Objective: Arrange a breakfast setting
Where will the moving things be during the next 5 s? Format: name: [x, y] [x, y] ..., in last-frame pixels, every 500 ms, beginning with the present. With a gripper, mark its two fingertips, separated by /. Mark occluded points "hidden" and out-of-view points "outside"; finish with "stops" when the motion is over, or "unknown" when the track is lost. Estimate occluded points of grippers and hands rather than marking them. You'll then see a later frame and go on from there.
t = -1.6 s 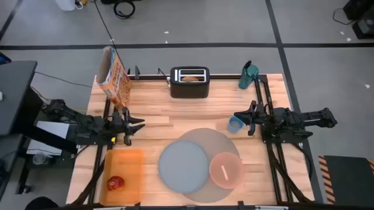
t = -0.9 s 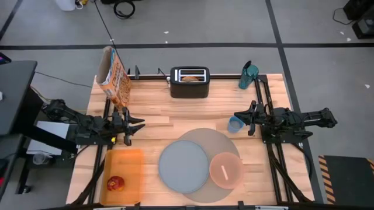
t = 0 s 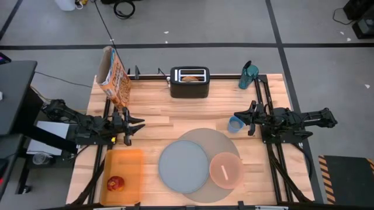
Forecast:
robot's left gripper: [144, 120]/[145, 124] [143, 119]/[144, 123] [141, 116]/[141, 120] [140, 115]/[140, 119] [137, 108]/[138, 113] [140, 114]/[142, 118] [131, 121]/[133, 124] [132, 112]/[135, 115] [129, 107]/[131, 110] [122, 113]/[125, 115] [117, 113]/[121, 114]
robot's right gripper: [234, 114]/[234, 113] [234, 114]/[234, 113] [234, 114]/[234, 113] [236, 110]/[236, 109] [242, 104]/[242, 104] [248, 97]/[248, 97] [255, 93]/[255, 91] [255, 96]/[255, 95] stops

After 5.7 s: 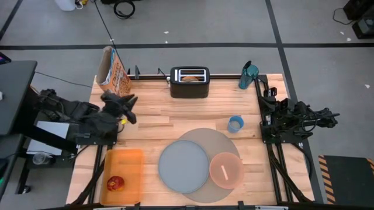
robot's left gripper: [135, 94]/[137, 96] [140, 108]/[140, 108] [145, 105]/[145, 105] [126, 90]/[126, 90] [114, 76]/[114, 77] [94, 67]/[106, 69] [97, 69]/[112, 73] [92, 73]/[106, 75] [101, 78]/[114, 83] [94, 71]/[109, 75] [93, 71]/[108, 75]
robot's right gripper: [258, 98]/[258, 97] [258, 98]/[258, 97] [256, 98]/[256, 96] [254, 98]/[255, 96] [252, 98]/[252, 97] [252, 98]/[252, 97] [251, 99]/[251, 97] stops

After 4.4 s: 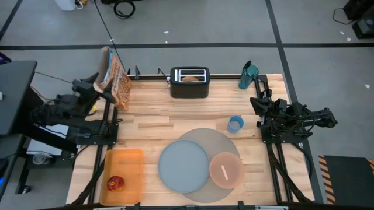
robot's left gripper: [98, 72]/[112, 77] [92, 71]/[107, 74] [94, 72]/[109, 76] [93, 75]/[108, 78] [95, 77]/[109, 80] [93, 73]/[108, 77] [84, 66]/[99, 68] [94, 68]/[108, 73] [84, 68]/[101, 70] [90, 74]/[104, 76] [94, 77]/[108, 80]

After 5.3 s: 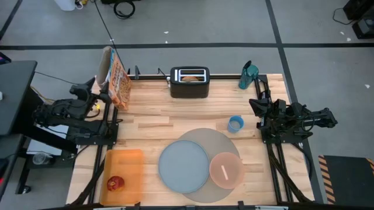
orange cereal box: [115, 79] [116, 79] [115, 79] [115, 79] [115, 80] [116, 80] [116, 80] [118, 79] [120, 76] [133, 82] [148, 90]
robot's left gripper: [96, 78]/[109, 81] [97, 78]/[110, 82] [92, 78]/[105, 80] [99, 80]/[111, 80] [104, 81]/[118, 82] [110, 90]/[123, 90] [117, 97]/[129, 98] [120, 97]/[131, 97] [122, 96]/[129, 96] [127, 94]/[131, 95] [137, 97]/[140, 99]
robot's right gripper: [249, 101]/[249, 99] [249, 101]/[249, 99] [252, 99]/[252, 98] [258, 98]/[258, 96] [257, 98]/[258, 97] [256, 99]/[256, 98] [253, 100]/[253, 99] [247, 103]/[247, 101] [242, 102]/[242, 101] [232, 107]/[232, 106] [226, 115]/[226, 114]

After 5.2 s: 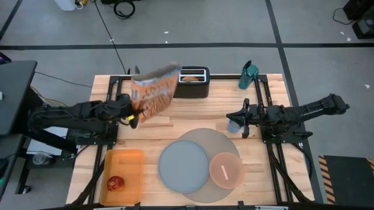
orange cereal box: [154, 93] [174, 116] [183, 126] [191, 134] [195, 137] [196, 132] [195, 134] [195, 134] [196, 136] [198, 139] [198, 142]
robot's left gripper: [143, 108]/[145, 110] [150, 123]/[151, 127] [160, 128]/[160, 133] [168, 132]/[167, 137] [170, 129]/[170, 133] [171, 129]/[170, 134] [171, 129]/[170, 134] [172, 129]/[172, 134] [177, 131]/[177, 135] [178, 134]/[178, 138] [179, 130]/[177, 140]
robot's right gripper: [226, 116]/[226, 115] [228, 122]/[228, 119] [233, 132]/[233, 127] [228, 146]/[227, 141] [223, 150]/[223, 143] [220, 142]/[221, 135] [222, 140]/[223, 133] [217, 138]/[217, 131] [220, 140]/[220, 139] [220, 142]/[220, 142] [219, 143]/[219, 143]

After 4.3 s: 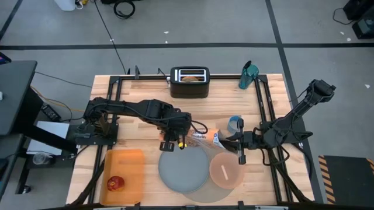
orange cereal box: [198, 138] [198, 141] [198, 143] [198, 145] [198, 145] [198, 145] [198, 146] [198, 147] [195, 146] [196, 151] [197, 154]
robot's left gripper: [177, 133]/[177, 138] [179, 131]/[178, 140] [179, 134]/[177, 144] [166, 134]/[165, 144] [159, 137]/[159, 146] [165, 138]/[164, 152] [170, 138]/[169, 149] [170, 139]/[169, 148] [165, 137]/[164, 146] [167, 139]/[165, 147] [168, 142]/[165, 150]
robot's right gripper: [220, 141]/[220, 140] [220, 143]/[220, 143] [220, 144]/[220, 144] [221, 144]/[221, 144] [221, 143]/[221, 143] [221, 143]/[221, 143] [221, 143]/[221, 143] [221, 144]/[221, 144] [222, 151]/[222, 150] [226, 162]/[226, 160] [227, 164]/[226, 161]

